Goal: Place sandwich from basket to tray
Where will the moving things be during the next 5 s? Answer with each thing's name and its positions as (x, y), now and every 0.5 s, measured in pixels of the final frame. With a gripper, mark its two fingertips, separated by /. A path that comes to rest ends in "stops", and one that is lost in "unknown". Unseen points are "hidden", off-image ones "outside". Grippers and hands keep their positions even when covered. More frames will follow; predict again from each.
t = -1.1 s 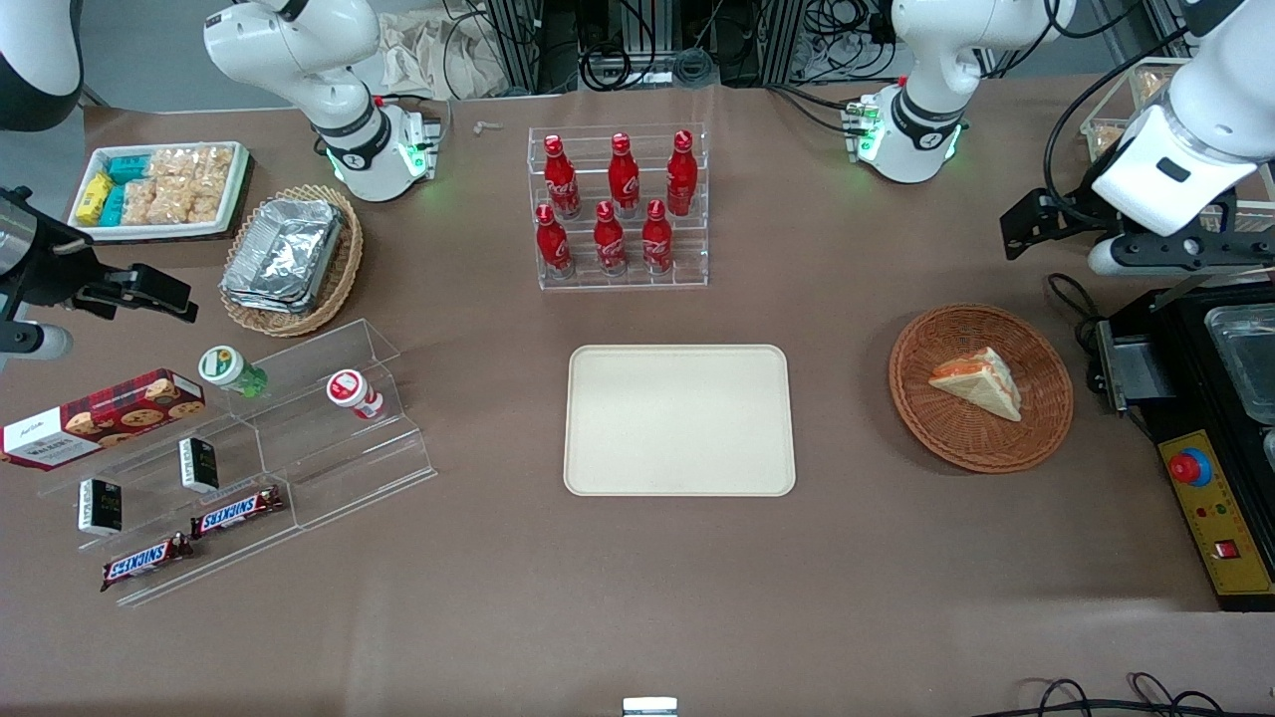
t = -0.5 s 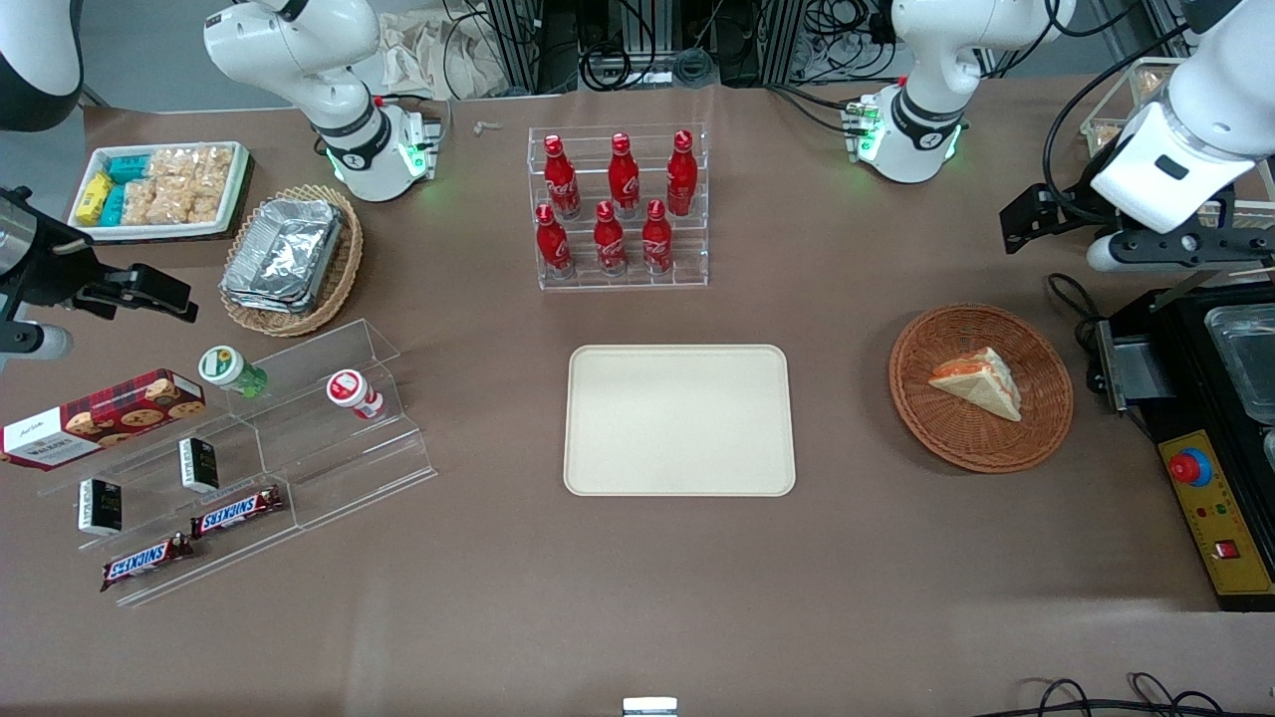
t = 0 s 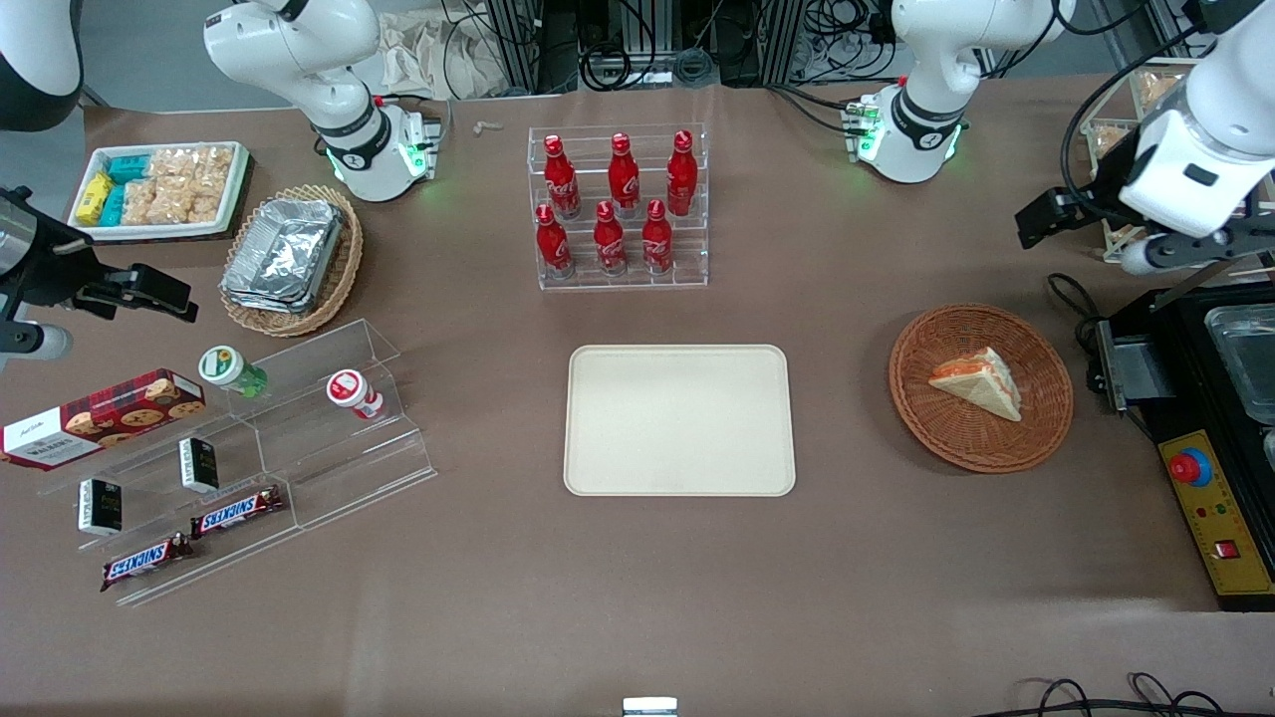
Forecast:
gripper: (1024, 243)/(1102, 227) (1038, 256)/(1103, 225) (1015, 280)/(1064, 243) (1003, 312)/(1041, 271) (997, 342)/(1027, 298) (990, 366)/(1014, 320) (983, 378)/(1004, 331) (975, 385)/(994, 339) (969, 388)/(988, 344) (971, 378)/(979, 361) (972, 372)/(978, 361)

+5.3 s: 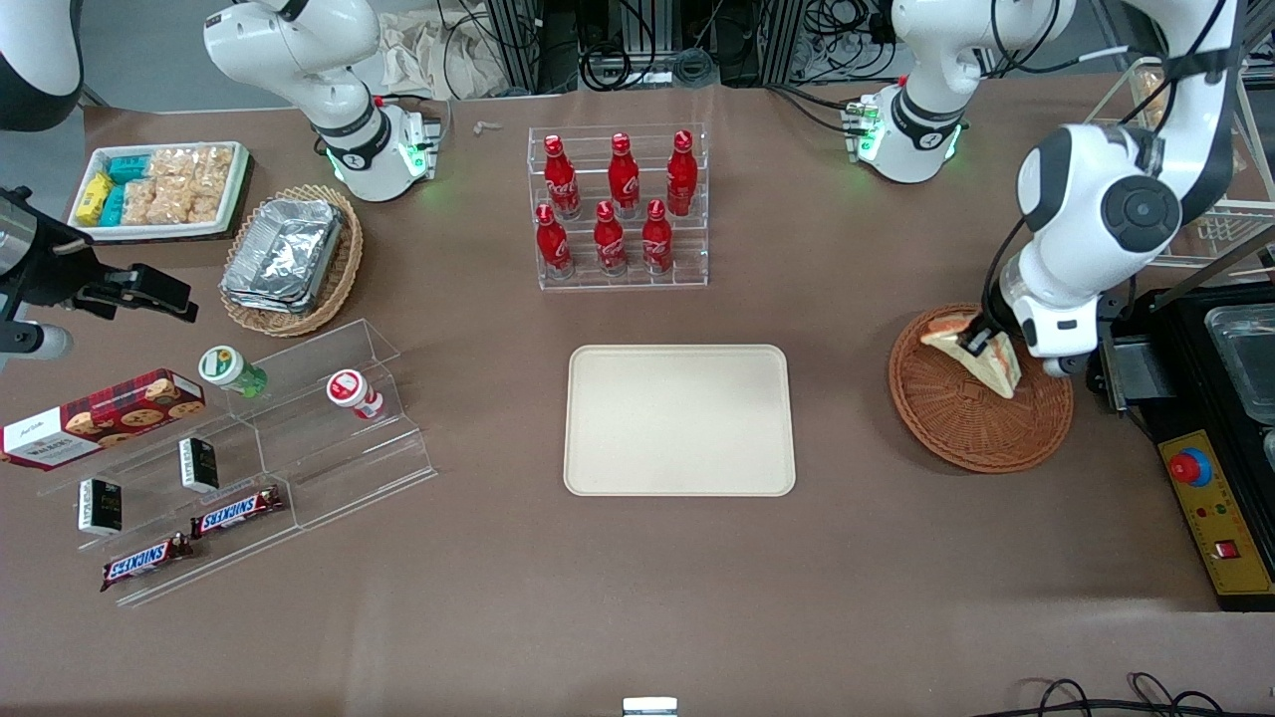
triangular sandwich: (976, 353) (906, 349) (834, 350) (798, 372) (776, 396) (765, 405) stops
gripper: (965, 343)/(972, 333) (924, 323)/(935, 316) (820, 320)/(833, 316) (783, 336)/(796, 334) (768, 361)/(780, 361) (759, 375)/(771, 375) (760, 382)/(771, 383) (745, 389)/(782, 390) (743, 388)/(800, 385) (753, 350)/(816, 342) (819, 321)/(891, 318)

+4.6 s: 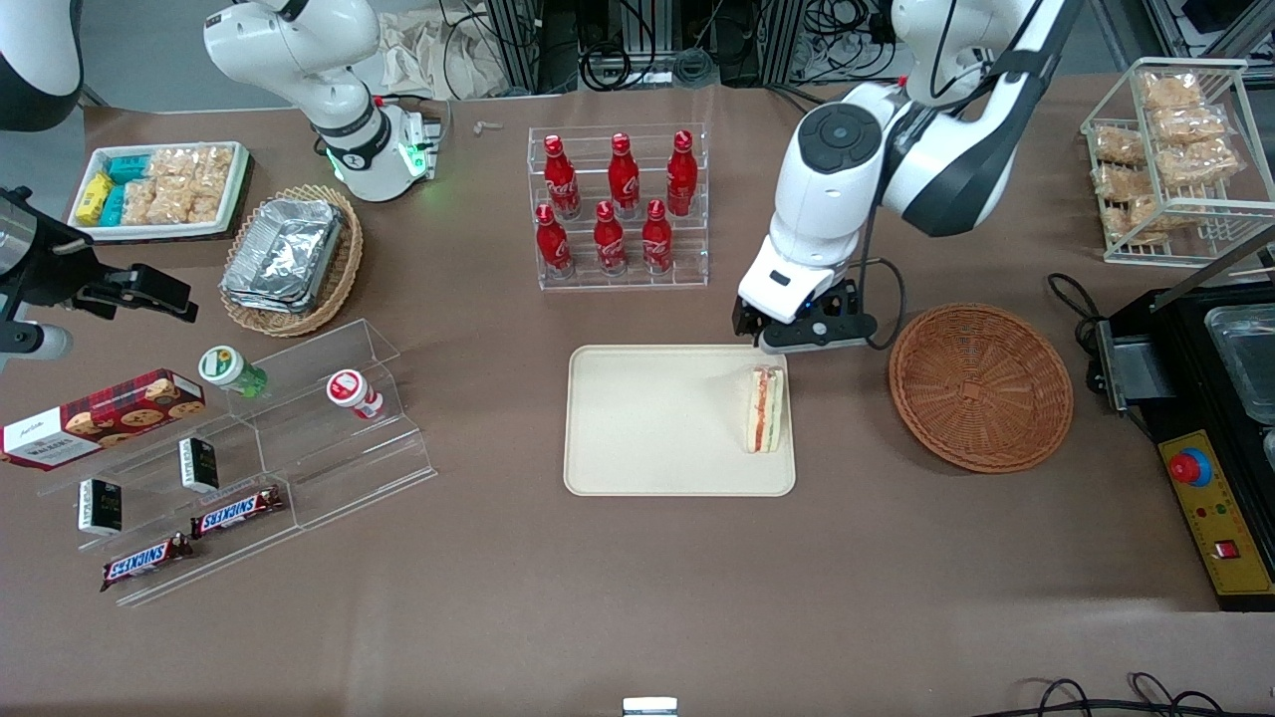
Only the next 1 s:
gripper: (755, 344)/(819, 336) (836, 318)/(908, 316) (980, 271)/(1057, 270)

